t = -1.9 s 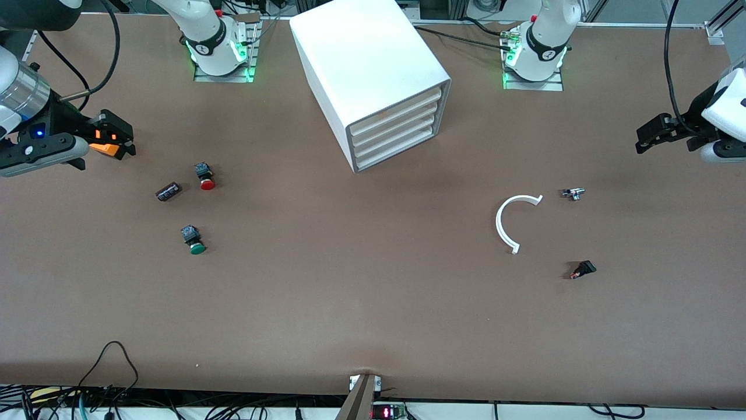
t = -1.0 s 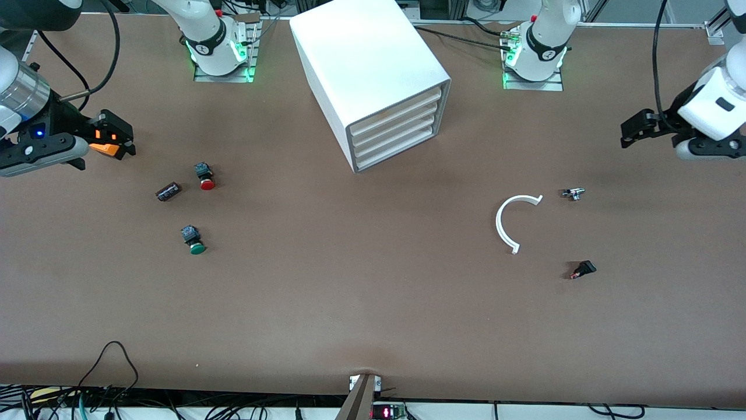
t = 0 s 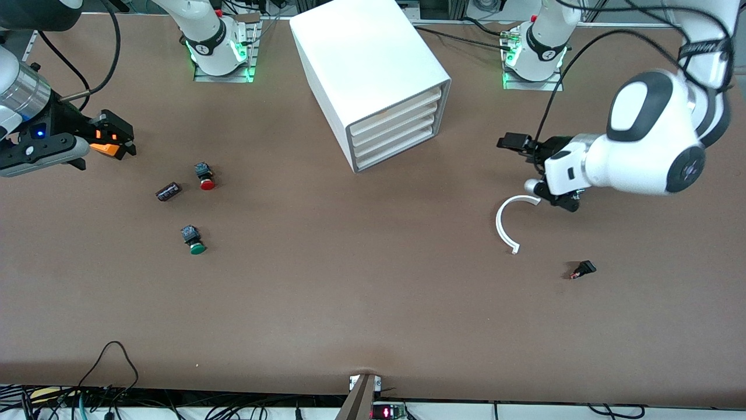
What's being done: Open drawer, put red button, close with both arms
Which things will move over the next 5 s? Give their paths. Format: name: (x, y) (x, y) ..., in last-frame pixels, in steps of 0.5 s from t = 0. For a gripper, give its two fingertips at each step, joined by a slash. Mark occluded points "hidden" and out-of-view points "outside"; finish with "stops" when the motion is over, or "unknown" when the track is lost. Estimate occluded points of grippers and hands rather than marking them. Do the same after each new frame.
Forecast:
white cabinet drawer: (395, 124) (395, 124) (395, 124) (395, 124) (395, 124) (395, 124) (395, 124) (398, 129) (402, 134) (405, 139) (408, 142)
robot's left gripper: (498, 143)/(525, 157) (447, 145)/(458, 159) (418, 140)/(421, 151) (397, 130)/(400, 139) (391, 122)/(393, 129) (388, 121)/(389, 126) (388, 122)/(388, 124) (394, 133)/(394, 136) (405, 151)/(405, 153) (417, 164)/(417, 166) (428, 161)/(432, 169)
robot's right gripper: (86, 166)/(132, 153) (86, 166)/(132, 153) (86, 166)/(132, 153) (86, 166)/(132, 153) (86, 166)/(132, 153) (86, 166)/(132, 153) (86, 167)/(133, 153) (89, 170)/(135, 157) (93, 174)/(138, 161) (107, 186)/(149, 173) (122, 194)/(161, 180)

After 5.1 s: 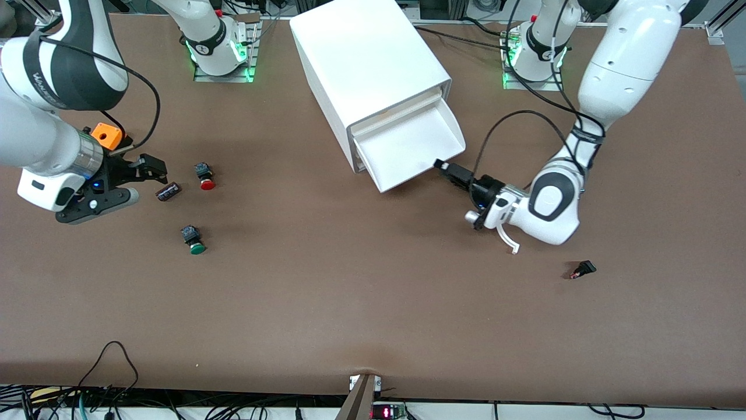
red push button: (205, 176) (205, 176) (205, 176) (205, 176) (206, 176) (208, 178) (204, 188) (253, 183) hidden hidden hidden
robot's left gripper: (435, 163)/(439, 171) (503, 173)/(514, 181) (568, 167)/(595, 183) (593, 192)/(636, 201) (578, 191)/(621, 202) (579, 190)/(622, 200) (577, 190)/(620, 200) (577, 190)/(620, 200) (582, 190)/(625, 199) (580, 191)/(622, 200) (577, 191)/(619, 199)
robot's right gripper: (124, 194)/(164, 181) (143, 200)/(178, 185) (165, 185)/(196, 172) (183, 173)/(210, 159) (191, 176)/(216, 163) (199, 175)/(211, 170) (195, 185)/(208, 179) (245, 176)/(261, 172) (341, 159)/(357, 158) (391, 153)/(407, 153) (397, 149)/(412, 149)

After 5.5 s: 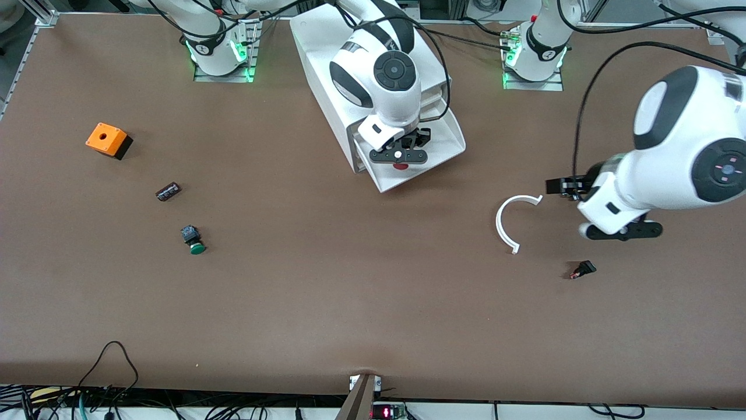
red push button: (401, 156) hidden hidden (397, 147) (392, 140) (387, 133) hidden hidden hidden hidden hidden
white cabinet drawer: (408, 142) (408, 142) (408, 142) (406, 140) (403, 135) (399, 130) (397, 127) stops
robot's left gripper: (550, 187)/(592, 185) (502, 188)/(541, 181) (474, 195)/(508, 185) (427, 190)/(457, 178) (410, 181)/(438, 167) (395, 166)/(423, 153) (382, 158)/(410, 145) (376, 154)/(403, 143) (375, 159)/(403, 149) (414, 192)/(445, 184) (466, 195)/(502, 190)
robot's right gripper: (394, 148)/(409, 148) (393, 145)/(408, 146) (364, 159)/(399, 163) (290, 185)/(331, 186) (194, 200)/(237, 192) (132, 193)/(176, 180) (109, 162)/(151, 148) (106, 164)/(148, 151) (100, 167)/(143, 154) (93, 167)/(138, 155) (92, 168)/(137, 155)

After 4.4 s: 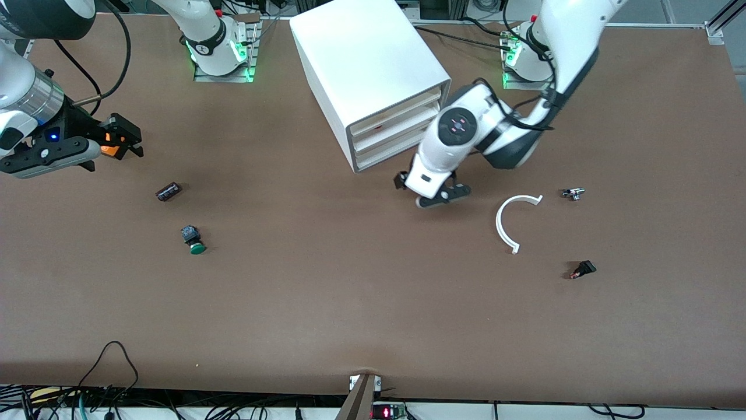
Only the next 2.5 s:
robot's left gripper: (402, 185)/(433, 177) (447, 198)/(482, 193) (525, 190)/(563, 186) (579, 171)/(620, 170) (620, 166)/(663, 165) (634, 157)/(678, 155)

